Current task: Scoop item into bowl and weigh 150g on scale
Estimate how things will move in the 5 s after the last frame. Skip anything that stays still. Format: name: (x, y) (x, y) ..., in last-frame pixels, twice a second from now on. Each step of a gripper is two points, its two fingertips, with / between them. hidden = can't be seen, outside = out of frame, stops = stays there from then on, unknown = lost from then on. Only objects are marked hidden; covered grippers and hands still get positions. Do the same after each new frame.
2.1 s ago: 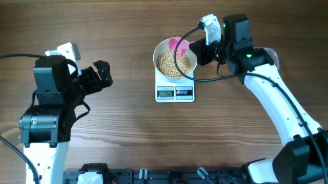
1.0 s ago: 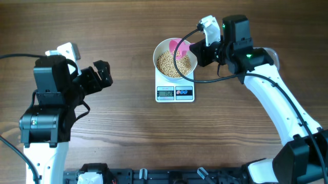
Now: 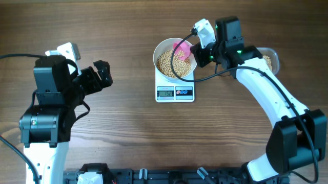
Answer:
pink scoop: (185, 50) (176, 52) (180, 48) (180, 47) (180, 49) (180, 51) (180, 51) (181, 50) (180, 51) stops
robot's right gripper: (192, 49)/(192, 49) (181, 57)/(181, 57) (189, 48)/(190, 48) (192, 47)/(193, 47) (193, 49)/(193, 49) (190, 52)/(190, 52) (191, 50)/(191, 50) (191, 50)/(191, 50) (191, 50)/(191, 50) (187, 52)/(188, 52) (188, 51)/(188, 51)

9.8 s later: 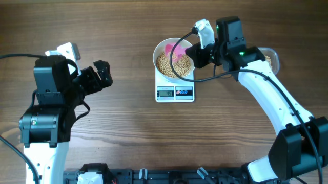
pink scoop: (178, 51) (181, 51) (177, 52) (179, 52) (180, 45) (218, 30) (253, 49) (261, 56) (261, 60) (259, 65) (259, 66)
single soybean: hidden hidden hidden hidden hidden (201, 54) (203, 71) (206, 88) (204, 105) (201, 123) (195, 142)
robot's right gripper: (187, 51)/(187, 51) (190, 50)/(190, 50) (189, 50)/(189, 50) (190, 51)/(190, 51) (189, 48)/(189, 48) (231, 27)/(231, 27) (266, 54)/(266, 55) (270, 60)/(270, 60) (266, 55)/(267, 55) (261, 59)/(262, 59) (265, 61)/(265, 61)

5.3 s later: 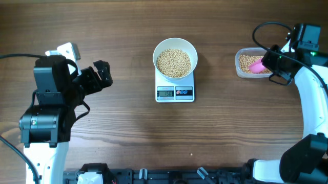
single soybean: (191, 154) (187, 166) stops
robot's left gripper: (80, 74)/(108, 65) (80, 74)/(108, 65) (80, 73)/(108, 65) (80, 73)/(108, 65) (80, 73)/(108, 65) (80, 73)/(108, 65) (88, 74)/(115, 68) (103, 77)/(129, 79) stops
robot's right gripper: (266, 61)/(270, 64) (257, 54)/(276, 70) (263, 65)/(285, 84) (258, 107)/(280, 131) (263, 99)/(285, 121) (262, 97)/(285, 119) (260, 95)/(283, 117) (260, 95)/(283, 117) (262, 96)/(284, 118) (274, 110)/(302, 131) (245, 84)/(275, 86)

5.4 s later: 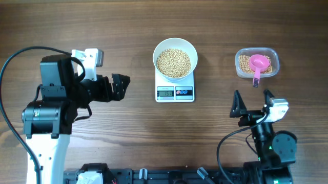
robot's left gripper: (103, 77)/(129, 79) (103, 77)/(129, 79) (103, 77)/(129, 79) (103, 77)/(129, 79) (103, 77)/(129, 79) (102, 67)/(128, 70) (74, 79)/(111, 89) (81, 90)/(117, 103) (86, 75)/(120, 89) (89, 75)/(121, 87) (84, 87)/(114, 92)
robot's right gripper: (236, 91)/(264, 90) (230, 95)/(257, 92) stops

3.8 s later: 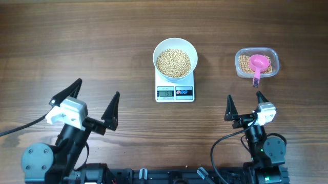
robot's left gripper: (82, 79)/(118, 92) (91, 73)/(124, 87) (84, 83)/(115, 90) (85, 89)/(114, 94) (91, 96)/(117, 97) (91, 98)/(117, 98) (90, 97)/(117, 98) (86, 98)/(114, 98) stops

